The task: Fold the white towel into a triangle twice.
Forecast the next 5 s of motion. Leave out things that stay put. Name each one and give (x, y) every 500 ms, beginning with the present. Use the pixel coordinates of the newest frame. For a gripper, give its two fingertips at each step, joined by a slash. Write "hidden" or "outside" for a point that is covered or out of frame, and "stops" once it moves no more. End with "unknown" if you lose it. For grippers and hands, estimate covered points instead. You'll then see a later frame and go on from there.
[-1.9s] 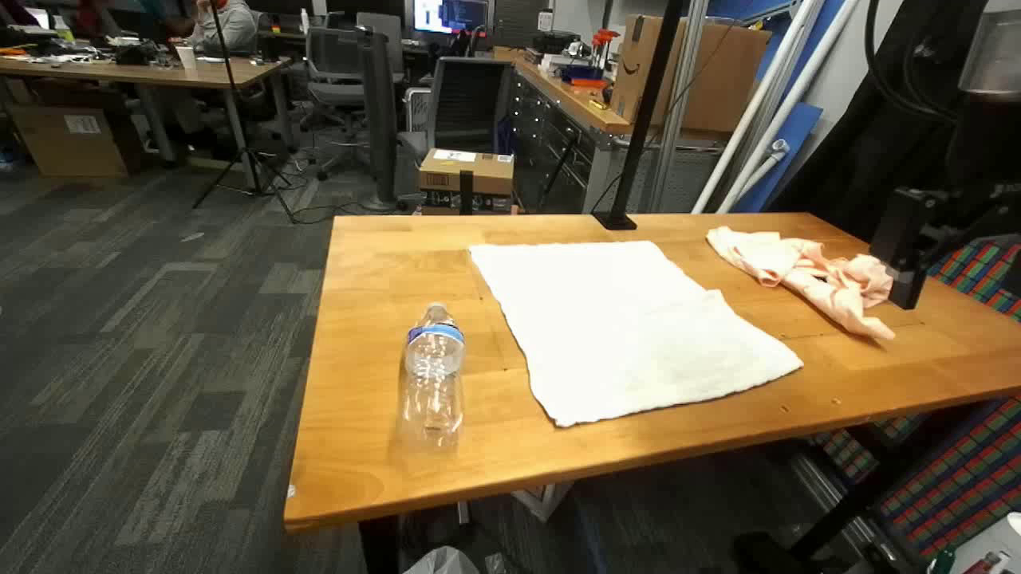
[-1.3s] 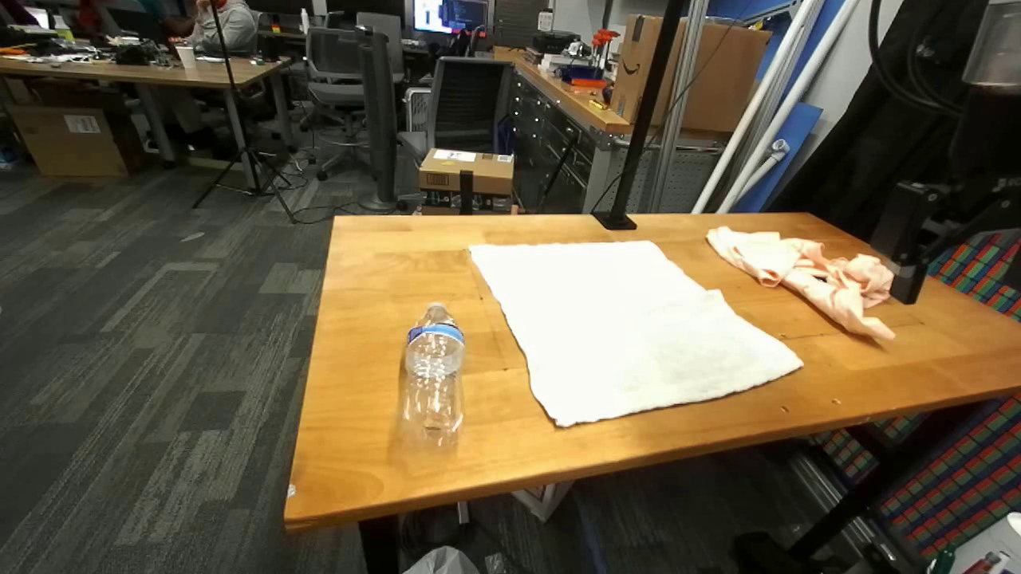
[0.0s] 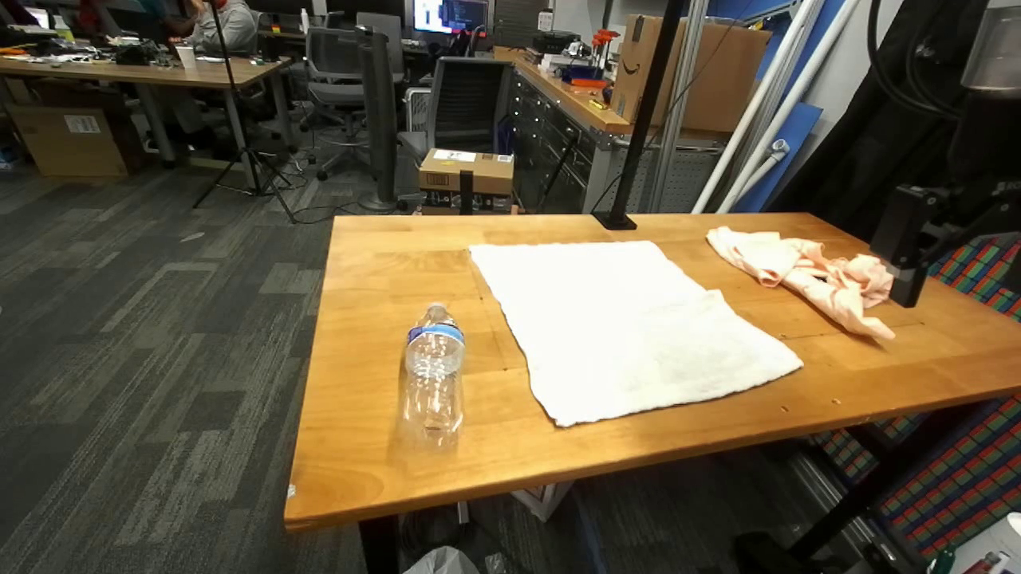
gripper: (1014, 289)/(906, 301) (955, 287)/(863, 297) (895, 289)/(818, 293) (869, 294)/(800, 297) (853, 316)/(789, 318) (832, 332)/(771, 333) (818, 359)/(758, 357) (803, 364)/(764, 362) (792, 367)/(786, 366) (802, 362)/(795, 362) (747, 322)/(741, 324)

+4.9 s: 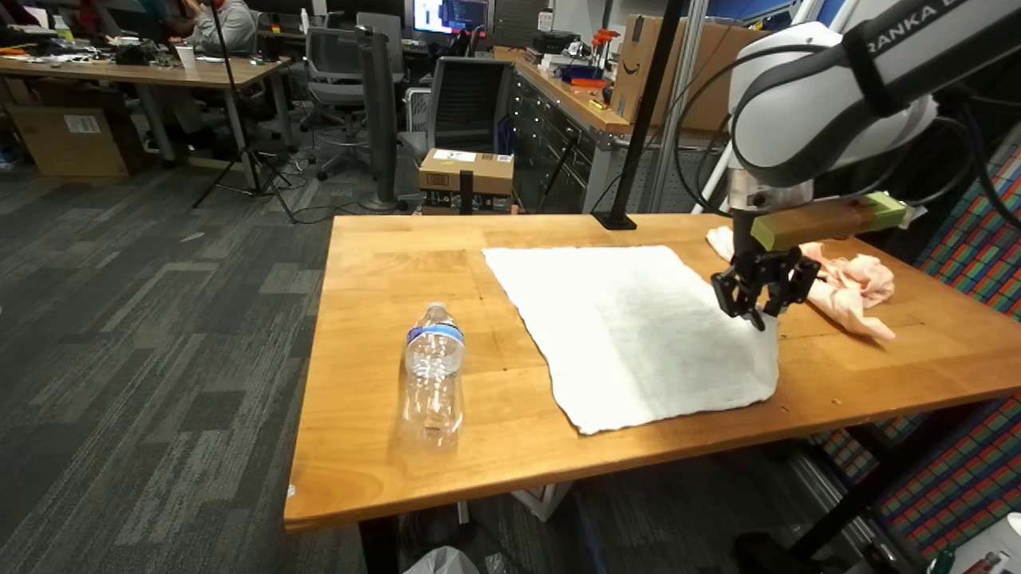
white towel: (629, 335) (618, 333) (598, 322) (583, 297) (565, 303) (557, 308) stops
gripper: (766, 330)/(760, 332) (691, 310)/(686, 312) (622, 244)/(617, 246) (571, 198)/(565, 199) (521, 215)/(515, 215) (500, 212)/(484, 212) (521, 180)/(471, 178) (580, 136)/(525, 133) (646, 141)/(593, 136) (686, 182)/(634, 176) (686, 186)/(636, 179)

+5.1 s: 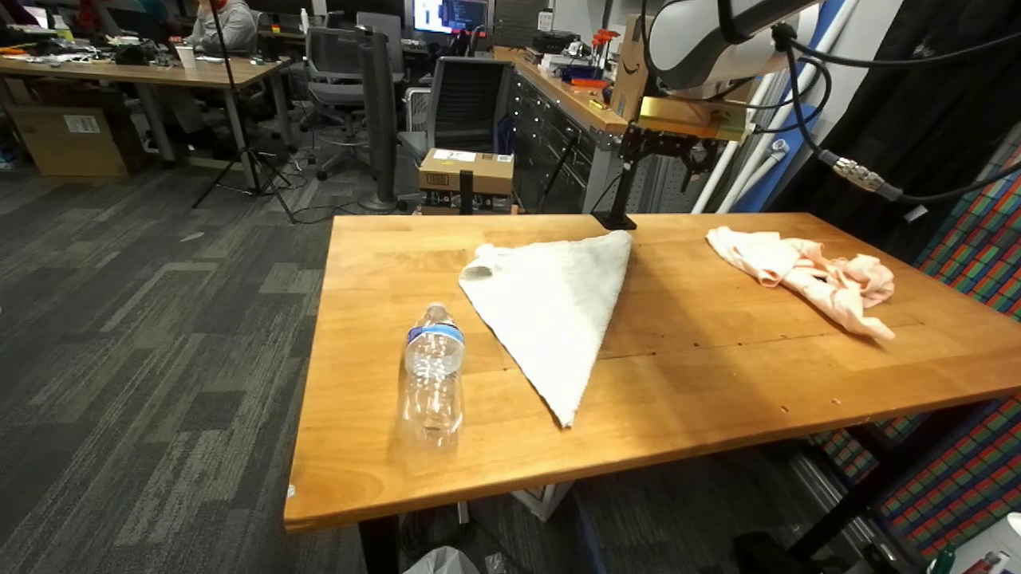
white towel: (552, 312) (552, 312) (552, 312) (552, 312) (552, 313) (554, 315) (559, 312) (562, 303) (558, 305) (555, 321) (550, 333)
gripper: (682, 189)/(632, 181) (653, 217)/(606, 210) (637, 235)/(593, 229) (633, 252)/(590, 245) (621, 250)/(603, 247) (620, 251)/(619, 251) (637, 244)/(635, 244) (625, 198)/(622, 198) (623, 218)/(621, 218) (626, 257)/(623, 257) (616, 281)/(613, 281)

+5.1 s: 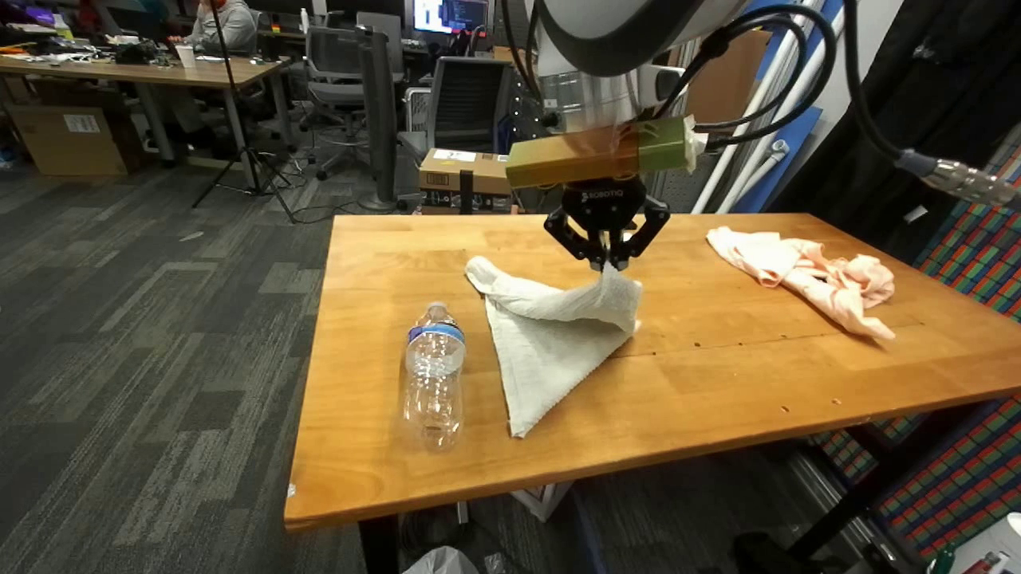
white towel: (549, 335) (545, 339) (537, 351) (520, 378) (512, 385) stops
clear plastic water bottle: (432, 378) (432, 378) (430, 378) (421, 378) (420, 376) (416, 375) stops
gripper: (613, 284)/(610, 285) (578, 320)/(575, 320) (545, 358)/(542, 358) (505, 401)/(500, 401) (518, 420)/(470, 414) (549, 417)/(474, 408) (609, 348)/(533, 338) (693, 236)/(620, 216) (790, 195)/(721, 161) (807, 195)/(736, 160) (807, 196)/(736, 161)

